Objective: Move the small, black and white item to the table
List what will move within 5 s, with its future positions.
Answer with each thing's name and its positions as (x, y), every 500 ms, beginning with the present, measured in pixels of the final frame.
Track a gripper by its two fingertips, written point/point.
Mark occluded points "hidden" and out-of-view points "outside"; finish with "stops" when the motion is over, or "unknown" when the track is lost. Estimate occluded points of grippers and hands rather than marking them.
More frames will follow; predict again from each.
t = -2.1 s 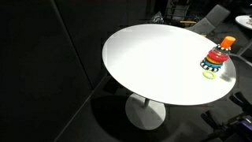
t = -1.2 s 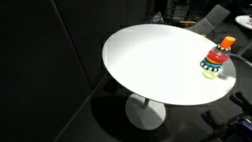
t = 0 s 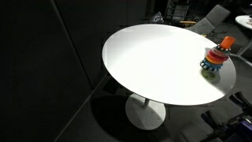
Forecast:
gripper: outside outside/(245, 23) (250, 32)/(237, 35) (250, 34)/(236, 37) (249, 36)/(234, 38) (244, 40)/(230, 42) (240, 44)/(226, 46) (237, 46)/(222, 48) (234, 48)/(220, 50) (232, 48)/(218, 50) (230, 49)/(218, 51)

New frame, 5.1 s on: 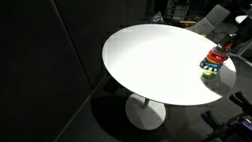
small black and white ring: (224, 48) (223, 47) (226, 41) (230, 35) (231, 38) (229, 48) (226, 57) (218, 64) (209, 70) (206, 72) (204, 73)
gripper: (230, 49)/(218, 51) (228, 49)/(218, 50) (230, 42)/(220, 44) (235, 36)/(225, 37) (236, 40)/(226, 41) (235, 48)/(226, 51) (231, 58)/(222, 62) (225, 63)/(217, 67) (224, 65)/(213, 70) (225, 64)/(213, 70) (232, 62)/(219, 68)

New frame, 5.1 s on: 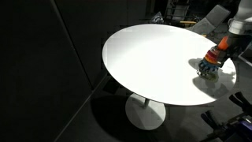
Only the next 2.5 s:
gripper: (233, 61)/(220, 67) (247, 50)/(236, 58) outside outside outside outside

